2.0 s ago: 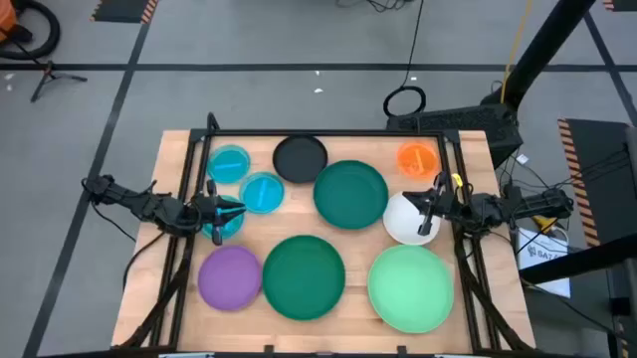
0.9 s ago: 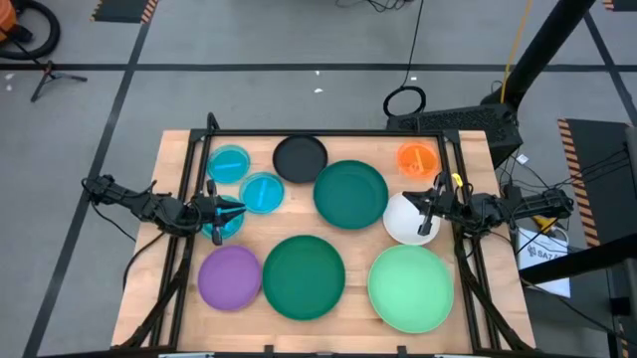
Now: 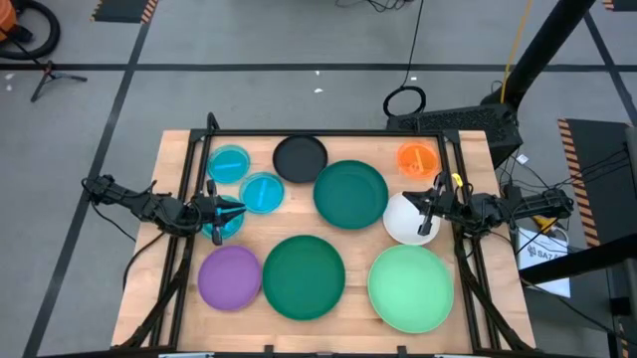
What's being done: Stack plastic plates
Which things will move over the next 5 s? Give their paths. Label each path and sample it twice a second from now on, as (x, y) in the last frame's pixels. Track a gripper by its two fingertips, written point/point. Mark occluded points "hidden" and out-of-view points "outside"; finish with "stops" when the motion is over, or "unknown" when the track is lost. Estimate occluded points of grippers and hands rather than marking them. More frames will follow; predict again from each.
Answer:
robot's left gripper: (245, 206)/(246, 211) (245, 206)/(246, 211) (245, 205)/(245, 210) (237, 199)/(237, 203) (233, 196)/(233, 200) (225, 185)/(224, 190) (221, 178)/(221, 183) (213, 172)/(214, 177) stops
robot's right gripper: (402, 196)/(402, 196) (402, 196)/(402, 196) (401, 199)/(401, 199) (399, 197)/(399, 197) (385, 212)/(385, 212) (373, 225)/(373, 225) (379, 235)/(379, 235) (374, 249)/(374, 249) (361, 251)/(361, 251) (360, 250)/(360, 248) (384, 254)/(382, 240)

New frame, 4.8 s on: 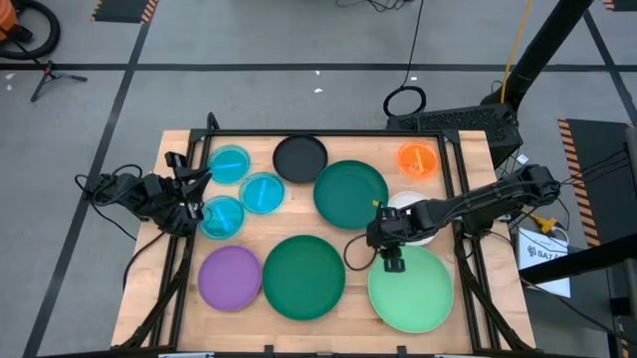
light green plate: (410, 288) (410, 288) (409, 287) (408, 287) (402, 294) (380, 283) (356, 266) (338, 248) (344, 225) (351, 202) (354, 189)
robot's right gripper: (379, 252)/(378, 241) (385, 254)/(382, 241) (385, 254)/(381, 242) (383, 254)/(381, 247) (387, 254)/(386, 254) (392, 252)/(392, 252) (375, 242)/(375, 242) (358, 209)/(358, 209) (365, 174)/(366, 174) (389, 172)/(389, 172) (387, 177)/(387, 177)

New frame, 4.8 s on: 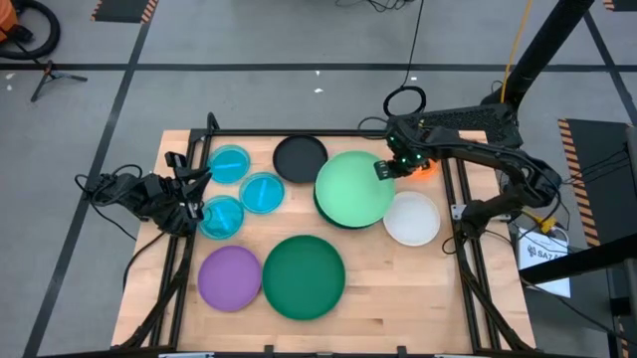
robot's right gripper: (388, 176)/(388, 176) (385, 177)/(386, 177) (382, 175)/(385, 175) (360, 176)/(363, 175) (335, 194)/(337, 192) (318, 213)/(318, 213) (319, 214)/(319, 214) (314, 215)/(314, 215) (312, 238)/(313, 238) (353, 256)/(353, 256) (343, 262)/(350, 259)

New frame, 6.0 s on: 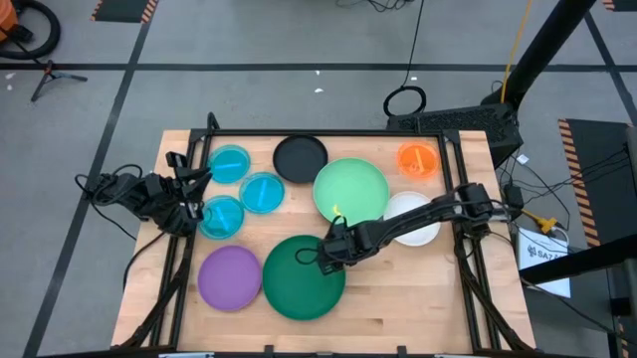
dark green plate: (304, 277) (303, 278) (303, 278) (309, 280) (316, 277) (324, 251) (331, 226) (339, 203) (347, 193) (354, 183) (355, 185)
robot's right gripper: (335, 263)/(345, 258) (334, 263)/(342, 259) (337, 261)/(339, 260) (339, 260)/(340, 260) (348, 261)/(349, 261) (356, 256)/(356, 256) (362, 212)/(362, 211) (370, 173)/(370, 173) (379, 158)/(379, 158) (384, 165)/(385, 165) (386, 167)/(387, 167)

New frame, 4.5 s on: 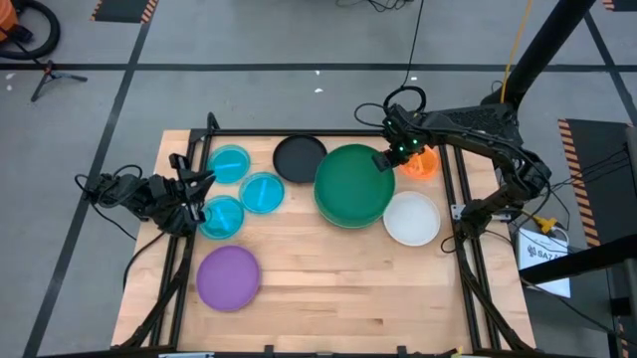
robot's right gripper: (384, 165)/(385, 165) (386, 167)/(387, 167) (387, 166)/(388, 166) (385, 167)/(389, 165) (365, 163)/(370, 161) (351, 173)/(356, 169) (340, 183)/(345, 179) (336, 192)/(341, 186) (332, 186)/(336, 181) (324, 184)/(328, 177) (323, 186)/(327, 179)

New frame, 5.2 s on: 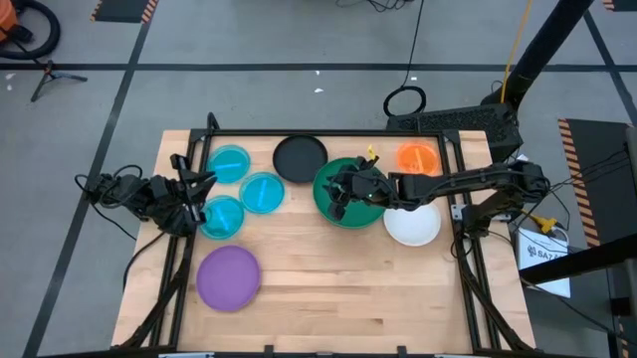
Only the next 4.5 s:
robot's left gripper: (215, 173)/(217, 178) (215, 172)/(216, 177) (226, 159)/(228, 164) (228, 151)/(231, 155) (228, 148)/(231, 152) stops
robot's right gripper: (323, 186)/(326, 179) (333, 191)/(337, 184) (335, 151)/(340, 146) (317, 134)/(322, 129) (314, 127)/(320, 123) (322, 133)/(330, 130) (324, 142)/(333, 138) (320, 143)/(329, 140) (316, 147)/(325, 143) (315, 155)/(323, 150)

